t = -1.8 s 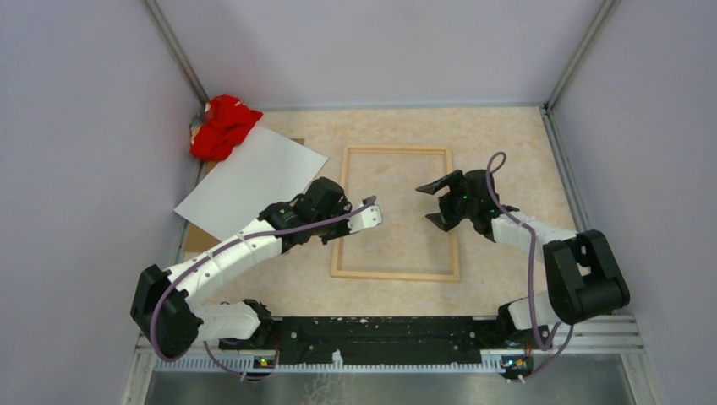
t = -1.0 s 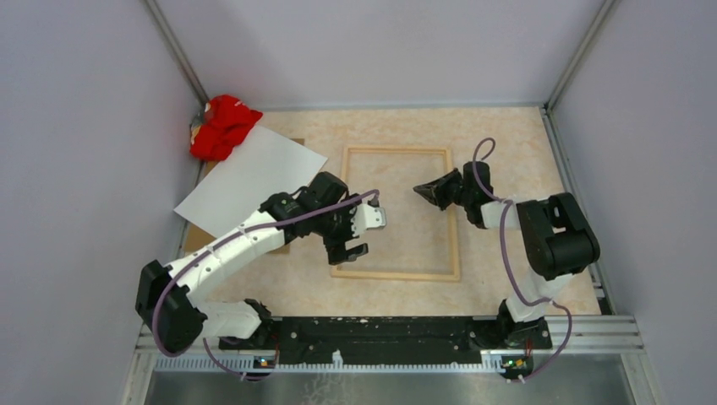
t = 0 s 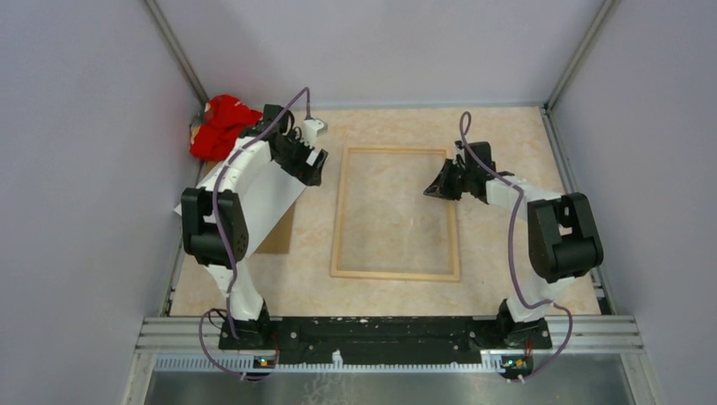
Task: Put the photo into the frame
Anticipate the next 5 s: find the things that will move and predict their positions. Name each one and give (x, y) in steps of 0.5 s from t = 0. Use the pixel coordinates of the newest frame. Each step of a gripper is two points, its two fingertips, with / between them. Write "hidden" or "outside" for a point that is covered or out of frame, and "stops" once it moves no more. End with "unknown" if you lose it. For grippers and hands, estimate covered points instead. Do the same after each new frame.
robot's left gripper: (300, 169)/(320, 183) (280, 158)/(304, 169) (313, 178)/(325, 183) (333, 195)/(335, 196) (334, 200)/(337, 201) (335, 202)/(338, 203) stops
robot's right gripper: (426, 192)/(426, 192) (438, 191)/(438, 192) (435, 185)/(435, 185) (426, 174)/(426, 174) (422, 167)/(422, 168) (417, 162)/(418, 162) (408, 159)/(408, 159) (411, 162)/(411, 163) (419, 168)/(419, 168) (421, 166)/(421, 166) (423, 160)/(423, 160)

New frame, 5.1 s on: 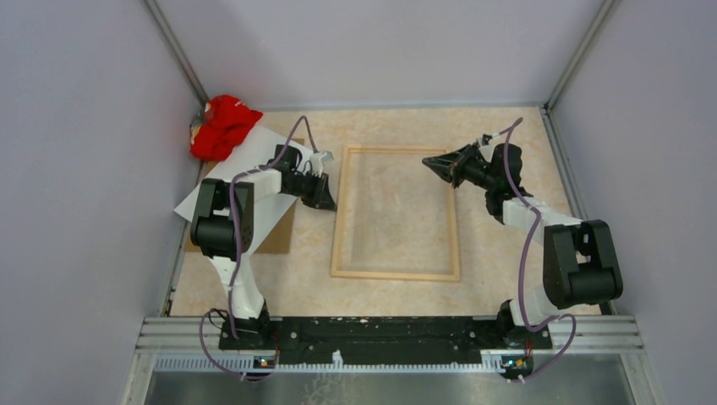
robot's right gripper: (423, 159)/(423, 160) (419, 158)/(419, 158) (417, 156)/(417, 157) (417, 170)/(417, 170) (426, 174)/(426, 174) (429, 181)/(430, 181) (434, 185)/(434, 185) (435, 190)/(435, 191) (435, 193)/(435, 193) (420, 181)/(420, 181) (416, 177)/(416, 177)

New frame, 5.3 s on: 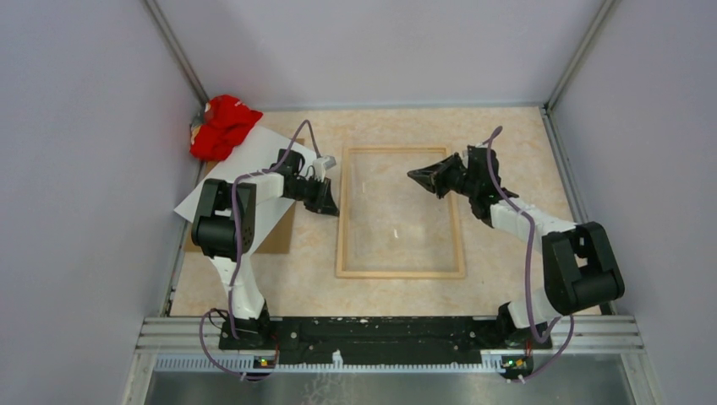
robot's right gripper: (409, 173)/(409, 173) (409, 159)/(409, 159) (407, 155)/(407, 155) (405, 154)/(406, 154) (407, 155)/(407, 155) (402, 157)/(402, 157) (397, 149)/(397, 149) (397, 150)/(397, 150) (429, 174)/(429, 175) (430, 181)/(430, 181) (430, 185)/(431, 185)

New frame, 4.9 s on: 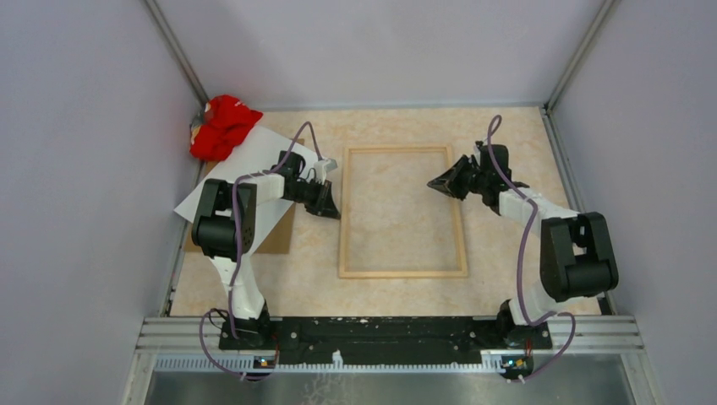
robot's right gripper: (430, 183)/(430, 183) (433, 186)/(433, 186) (434, 186)/(434, 186) (435, 188)/(435, 188) (431, 179)/(432, 179) (428, 172)/(428, 172) (423, 164)/(423, 164) (420, 165)/(420, 165) (421, 168)/(421, 168) (424, 180)/(425, 180) (427, 182)/(427, 182)

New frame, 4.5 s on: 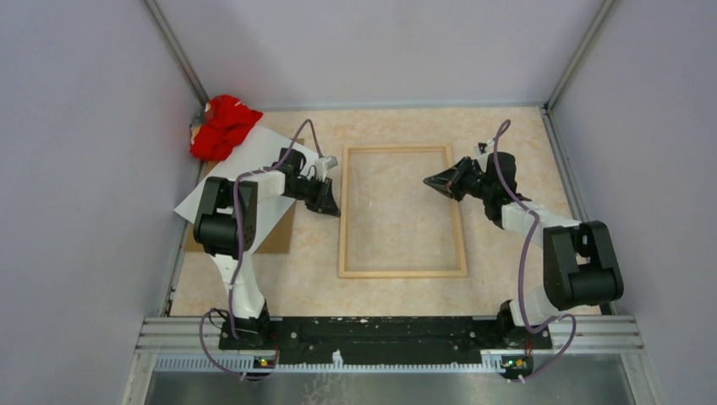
robot's right gripper: (425, 180)/(425, 180) (427, 181)/(427, 181) (431, 179)/(432, 179) (431, 182)/(431, 182) (424, 182)/(438, 190) (423, 188)/(451, 196) (427, 193)/(457, 199) (432, 196)/(461, 202) (433, 206)/(459, 212) stops

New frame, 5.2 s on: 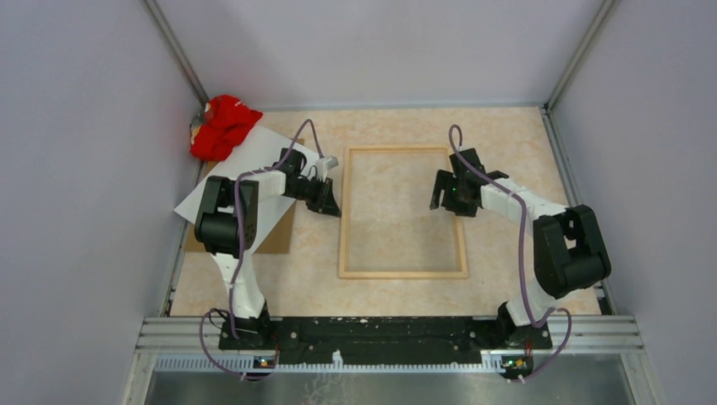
robot's right gripper: (433, 208)/(456, 213) (429, 209)/(450, 215) (429, 211)/(450, 216) (423, 196)/(447, 202) (424, 171)/(447, 174) (428, 175)/(450, 178) (425, 176)/(447, 180) (421, 170)/(446, 176) (435, 231)/(459, 237) (435, 236)/(459, 242) (430, 235)/(454, 240)

